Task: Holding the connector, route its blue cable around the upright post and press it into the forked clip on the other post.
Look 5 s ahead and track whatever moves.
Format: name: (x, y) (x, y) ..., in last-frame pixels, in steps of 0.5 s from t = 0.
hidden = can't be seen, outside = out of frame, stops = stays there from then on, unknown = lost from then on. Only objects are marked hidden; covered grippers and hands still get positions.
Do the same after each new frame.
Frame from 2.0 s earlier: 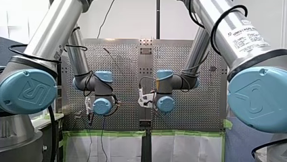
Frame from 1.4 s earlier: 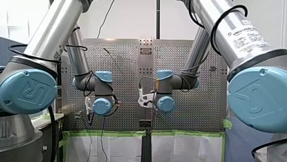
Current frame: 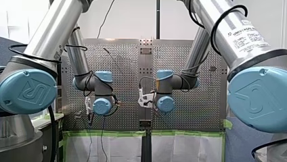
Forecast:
blue cable with connector: (103, 126) (103, 126) (104, 127) (105, 128) (106, 130) (107, 131) (110, 128) (110, 122) (110, 116) (107, 110) (105, 102)
robot's left gripper: (113, 99) (113, 99) (113, 99) (113, 99) (116, 105) (116, 112) (118, 104) (118, 97) (118, 84) (111, 76) (108, 62)
robot's right gripper: (154, 95) (154, 95) (154, 97) (154, 99) (154, 99) (153, 101) (153, 100) (152, 83) (151, 73) (150, 62) (146, 56)

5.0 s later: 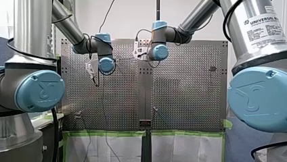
blue cable with connector: (105, 102) (103, 96) (103, 94) (102, 93) (101, 94) (100, 95) (100, 97) (100, 98) (102, 100) (104, 101) (107, 102)
robot's left gripper: (108, 62) (100, 48) (98, 44) (94, 38) (91, 42) (89, 46) (92, 54) (95, 59) (97, 60) stops
robot's right gripper: (146, 56) (145, 48) (143, 39) (139, 39) (137, 42) (138, 47) (139, 48) (142, 49) (142, 51) (142, 62) (143, 73)

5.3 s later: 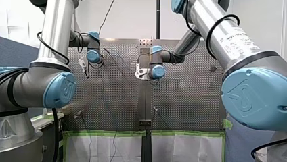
blue cable with connector: (109, 102) (111, 102) (113, 101) (115, 101) (118, 102) (120, 103) (122, 105) (121, 105) (120, 103) (119, 101) (119, 99)
robot's left gripper: (99, 60) (100, 60) (100, 60) (101, 60) (101, 60) (101, 60) (100, 60) (100, 60) (100, 60) (101, 61) (100, 66)
robot's right gripper: (147, 76) (157, 82) (169, 95) (178, 113) (186, 132) (190, 151) (188, 156) (187, 147) (185, 135) (182, 123) (183, 112)

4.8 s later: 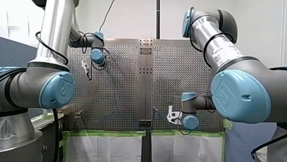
robot's left gripper: (101, 64) (98, 64) (94, 65) (92, 60) (92, 41) (97, 39) (101, 34) (101, 30) (104, 37) (103, 38) (99, 41)

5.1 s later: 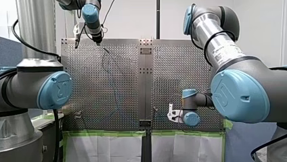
robot's left gripper: (98, 41) (98, 41) (99, 41) (99, 43) (103, 52) (109, 63) (111, 66) (113, 61) (111, 58) (110, 62) (109, 62)

